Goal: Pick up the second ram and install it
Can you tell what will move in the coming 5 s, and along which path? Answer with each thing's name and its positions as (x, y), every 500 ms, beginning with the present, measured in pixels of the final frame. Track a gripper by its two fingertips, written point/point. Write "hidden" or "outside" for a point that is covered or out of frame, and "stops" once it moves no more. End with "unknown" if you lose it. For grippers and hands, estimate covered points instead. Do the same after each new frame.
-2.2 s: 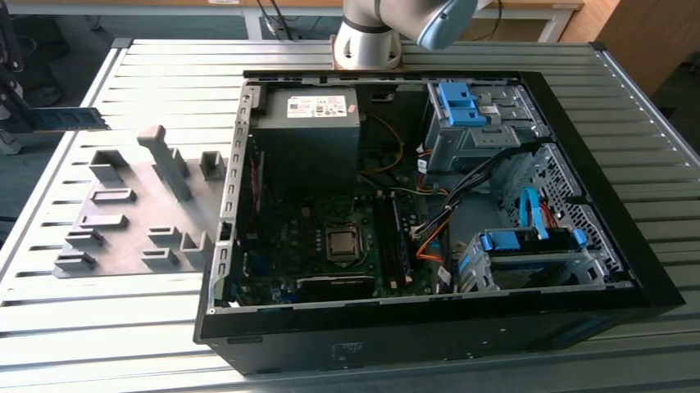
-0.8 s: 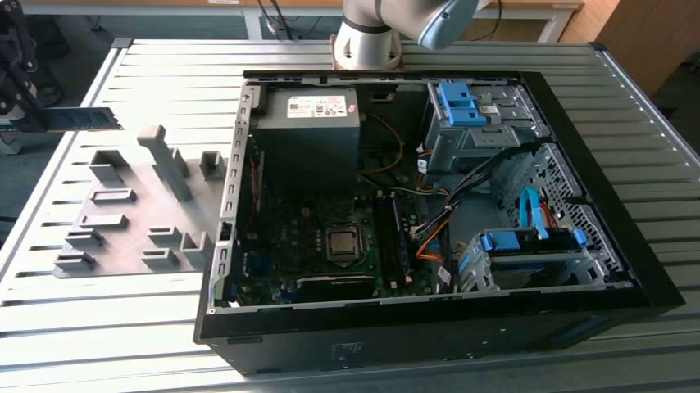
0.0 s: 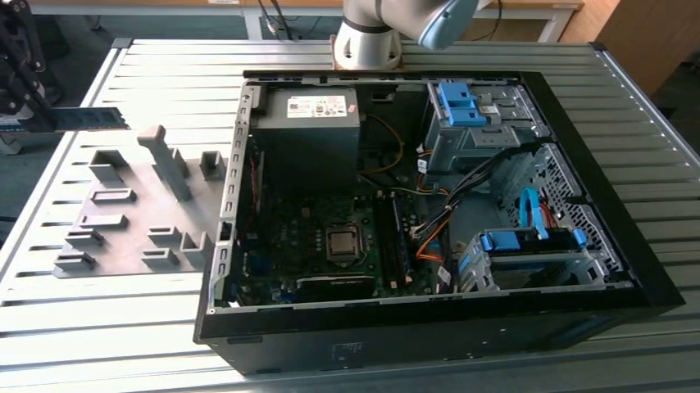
RAM stick: (47, 120) (52, 120) (59, 120) (67, 119) (72, 119) (77, 119) (81, 119) (86, 119) (90, 119) (95, 119) (99, 119)
gripper: (51, 128)/(50, 131) (57, 128)/(55, 131) (64, 128)/(62, 131) (71, 128)/(70, 131) (77, 128)/(75, 131) (81, 128)/(80, 131) (86, 128)/(84, 131) (90, 128)/(88, 131) (94, 128)/(93, 131) (98, 128)/(96, 131) (102, 128)/(101, 131)

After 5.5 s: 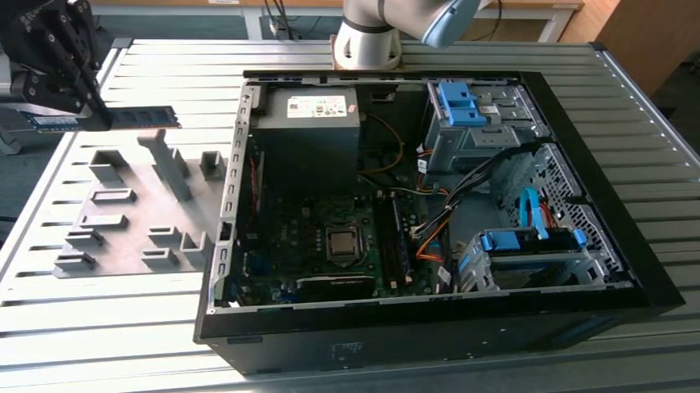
RAM stick: (103, 119) (106, 119) (109, 118) (112, 118) (115, 118) (117, 118) (119, 118) (121, 118) (123, 118) stops
gripper: (106, 128)/(105, 131) (109, 128)/(108, 131) (113, 127)/(111, 131) (116, 127)/(114, 131) (118, 127)/(117, 131) (120, 127)/(119, 131) (122, 127)/(120, 131) (124, 127)/(123, 131) (126, 127)/(125, 130) stops

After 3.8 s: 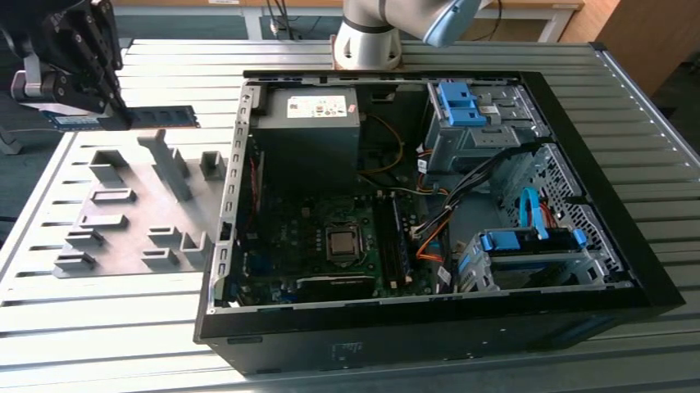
RAM stick: (122, 118) (124, 118) (126, 118) (128, 118) (131, 118) (134, 118) (136, 118) (138, 118) (141, 118) stops
gripper: (125, 127)/(124, 131) (127, 127)/(126, 130) (129, 127)/(128, 130) (131, 127)/(130, 130) (133, 127)/(132, 130) (136, 127)/(135, 130) (138, 127)/(137, 130) (140, 127)/(139, 130) (142, 127)/(141, 130) stops

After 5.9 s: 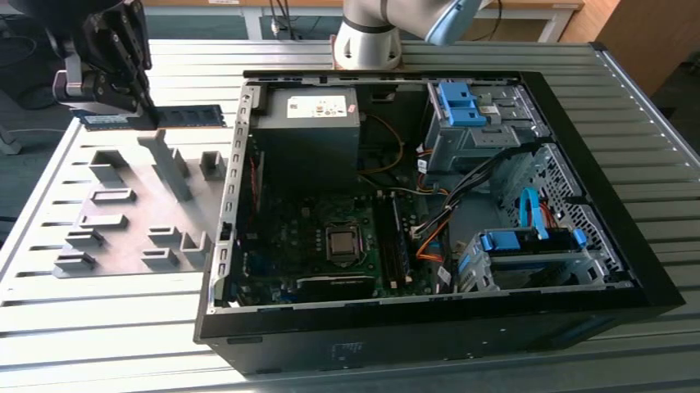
RAM stick: (151, 118) (154, 118) (158, 117) (162, 117) (165, 117) (168, 117) (172, 117) (175, 117) (179, 117) (185, 117) (189, 117)
gripper: (152, 127)/(151, 130) (155, 127)/(154, 130) (158, 127)/(157, 130) (163, 127)/(163, 130) (166, 127)/(166, 130) (169, 127)/(169, 130) (172, 127)/(171, 130) (175, 127)/(174, 130) (179, 127)/(178, 130) (185, 127)/(184, 130) (190, 127)/(189, 130)

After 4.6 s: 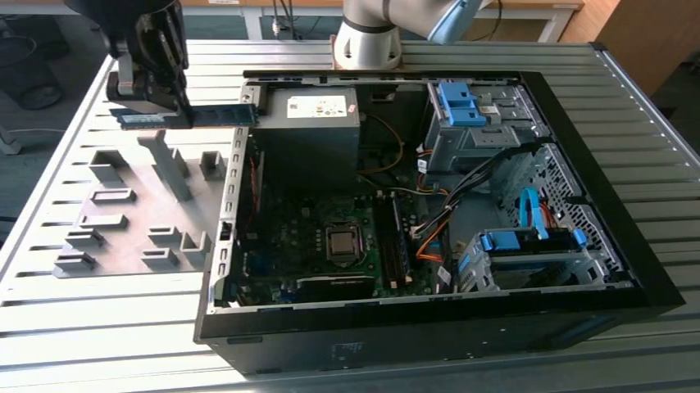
RAM stick: (186, 117) (190, 117) (195, 117) (199, 117) (203, 117) (208, 117) (211, 117) (215, 116) (218, 116) (222, 116) (226, 116)
gripper: (186, 127)/(185, 130) (191, 127)/(190, 130) (195, 127)/(195, 130) (199, 127)/(198, 130) (203, 126)/(202, 130) (207, 126)/(206, 129) (211, 126)/(210, 129) (214, 126)/(213, 129) (217, 126)/(217, 129) (221, 126)/(220, 129) (224, 126)/(224, 129)

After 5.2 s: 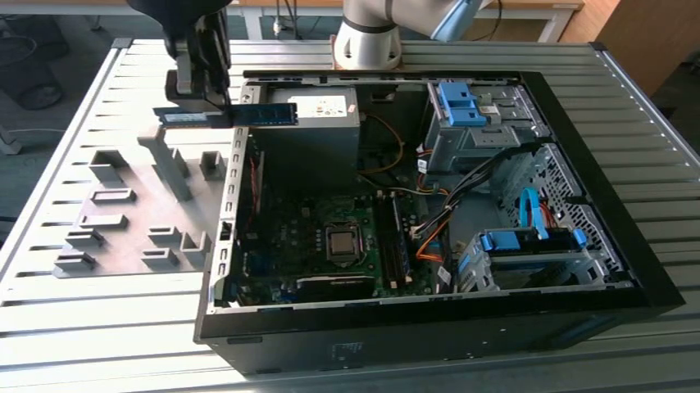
RAM stick: (228, 116) (234, 116) (240, 116) (246, 116) (251, 115) (256, 115) (262, 115) (267, 115) (272, 115) (282, 115) (289, 115)
gripper: (226, 126)/(225, 129) (231, 126)/(230, 129) (237, 126)/(237, 129) (243, 126)/(243, 129) (248, 126)/(248, 129) (253, 126)/(253, 129) (258, 126)/(258, 129) (263, 126)/(263, 129) (268, 126)/(267, 129) (274, 125)/(274, 129) (291, 125)/(291, 128)

